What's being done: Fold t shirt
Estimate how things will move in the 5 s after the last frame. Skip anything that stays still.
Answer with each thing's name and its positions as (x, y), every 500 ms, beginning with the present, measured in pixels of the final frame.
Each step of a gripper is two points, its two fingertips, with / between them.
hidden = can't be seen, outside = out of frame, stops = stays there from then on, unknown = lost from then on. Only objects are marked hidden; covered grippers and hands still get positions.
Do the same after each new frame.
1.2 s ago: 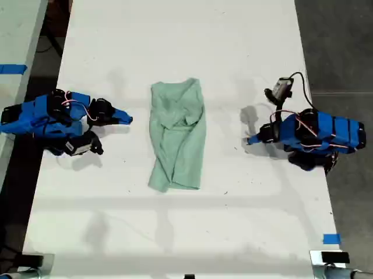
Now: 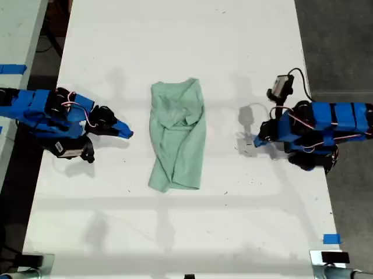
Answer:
green t-shirt: (178, 134) (178, 134) (178, 135) (179, 135) (178, 135) (178, 134) (177, 133) (176, 123) (178, 101) (174, 94) (174, 93)
robot's left gripper: (131, 139)/(131, 139) (155, 154)/(155, 154) (156, 160)/(163, 160) (169, 165)/(178, 166) (162, 166)/(171, 168) (165, 165)/(165, 166) (164, 165)/(165, 165) (169, 137)/(169, 137) (162, 87)/(162, 87) (156, 85)/(157, 85) (151, 68)/(162, 67)
robot's right gripper: (257, 144)/(256, 144) (206, 159)/(205, 159) (196, 175)/(187, 176) (196, 177)/(180, 177) (205, 176)/(189, 177) (205, 178)/(189, 178) (204, 181)/(203, 181) (192, 143)/(191, 143) (186, 88)/(186, 88) (200, 83)/(199, 82) (209, 78)/(192, 75)

